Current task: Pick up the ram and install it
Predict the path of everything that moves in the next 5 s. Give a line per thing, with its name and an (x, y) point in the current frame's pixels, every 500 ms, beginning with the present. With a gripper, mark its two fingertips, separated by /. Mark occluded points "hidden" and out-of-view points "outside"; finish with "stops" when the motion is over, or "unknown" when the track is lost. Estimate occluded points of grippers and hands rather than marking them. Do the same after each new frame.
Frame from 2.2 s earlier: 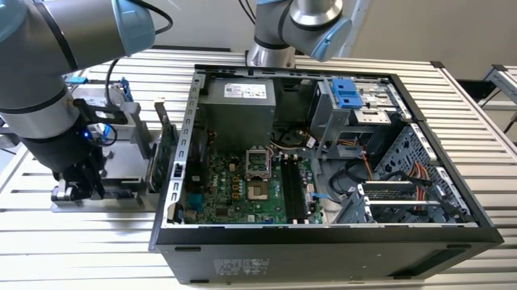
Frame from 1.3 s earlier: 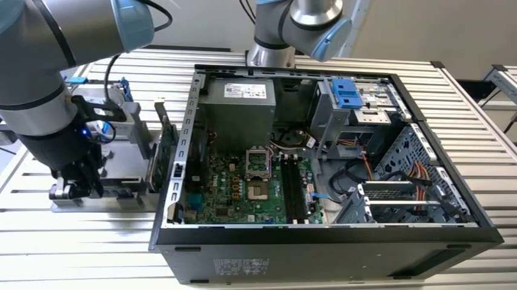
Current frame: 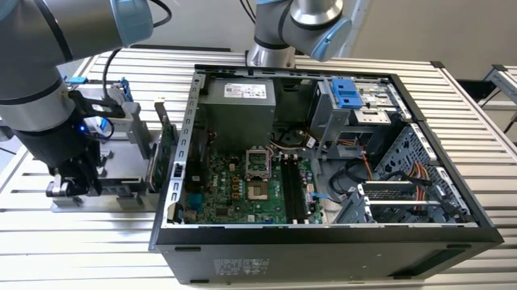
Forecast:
RAM stick: (92, 191) (92, 190) (91, 189) (90, 188) (89, 187) (88, 184) (87, 182) (86, 180) stops
gripper: (96, 193)/(96, 193) (96, 192)/(96, 192) (95, 191)/(95, 191) (94, 190)/(94, 190) (94, 189)/(94, 189) (93, 186)/(93, 186) (93, 184)/(93, 184) (93, 182)/(93, 182) stops

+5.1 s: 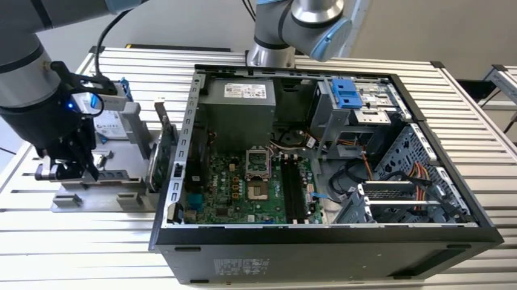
RAM stick: (85, 176) (84, 173) (83, 171) (83, 169) (81, 165) (79, 161) (77, 157) (76, 155) (74, 153) (72, 151) (70, 148)
gripper: (93, 178)/(93, 178) (92, 176)/(92, 176) (91, 174)/(91, 174) (90, 171)/(90, 171) (88, 167)/(88, 167) (85, 163)/(85, 163) (82, 160)/(82, 160) (80, 158)/(80, 158) (79, 155)/(79, 155) (77, 153)/(77, 153) (76, 151)/(76, 151)

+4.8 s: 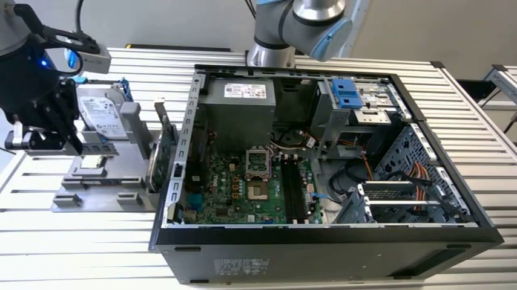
RAM stick: (71, 149) (70, 147) (68, 144) (66, 142) (64, 140) (63, 138) (61, 136) (59, 134) (57, 131) (55, 128) (53, 125)
gripper: (76, 152)/(76, 152) (75, 150)/(75, 150) (73, 148)/(73, 148) (72, 146)/(72, 146) (70, 144)/(70, 144) (69, 141)/(69, 141) (67, 139)/(67, 139) (65, 136)/(65, 136) (63, 134)/(63, 134) (61, 131)/(61, 131) (59, 128)/(59, 128)

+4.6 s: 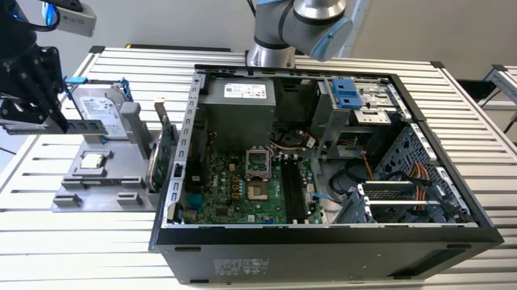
RAM stick: (54, 127) (52, 124) (51, 122) (49, 119) (47, 116) (46, 115) (46, 114) (48, 114) (50, 114) (52, 114) (57, 114)
gripper: (61, 130)/(61, 130) (59, 127)/(59, 127) (57, 124)/(57, 124) (55, 122)/(55, 122) (53, 119)/(53, 119) (52, 117)/(52, 117) (52, 117)/(52, 117) (52, 117)/(52, 117) (53, 117)/(53, 117) (58, 117)/(58, 117) (63, 117)/(63, 117)

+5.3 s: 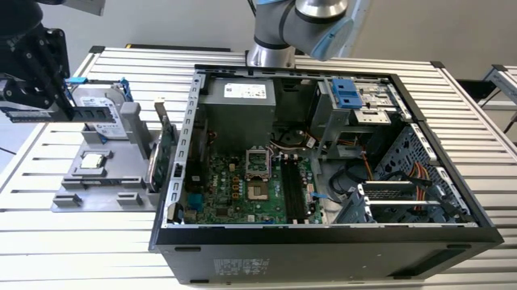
RAM stick: (59, 114) (63, 114) (67, 114) (71, 114) (77, 114) (83, 114) (88, 115) (94, 115) (101, 115) (107, 115) (114, 115)
gripper: (66, 117)/(66, 117) (70, 117)/(70, 117) (74, 117)/(74, 117) (79, 118)/(79, 118) (84, 118)/(84, 118) (90, 118)/(90, 118) (96, 118)/(96, 118) (101, 118)/(101, 118) (108, 118)/(108, 118) (115, 118)/(115, 118) (121, 118)/(121, 118)

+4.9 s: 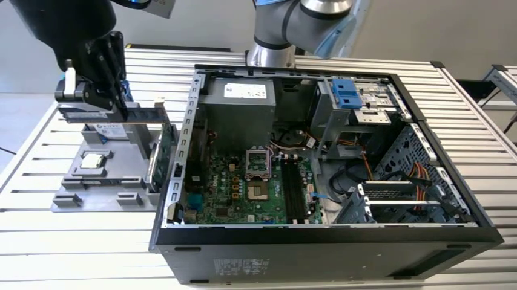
RAM stick: (112, 115) (118, 115) (123, 115) (128, 115) (134, 115) (139, 115) (144, 115) (148, 115) (152, 116) (156, 116) (159, 116)
gripper: (120, 118)/(120, 118) (125, 118)/(125, 118) (130, 118)/(130, 118) (135, 118)/(135, 118) (140, 118)/(140, 118) (146, 118)/(146, 118) (151, 119)/(151, 119) (156, 119)/(156, 119) (160, 119)/(160, 119) (164, 119)/(164, 119) (168, 119)/(168, 119)

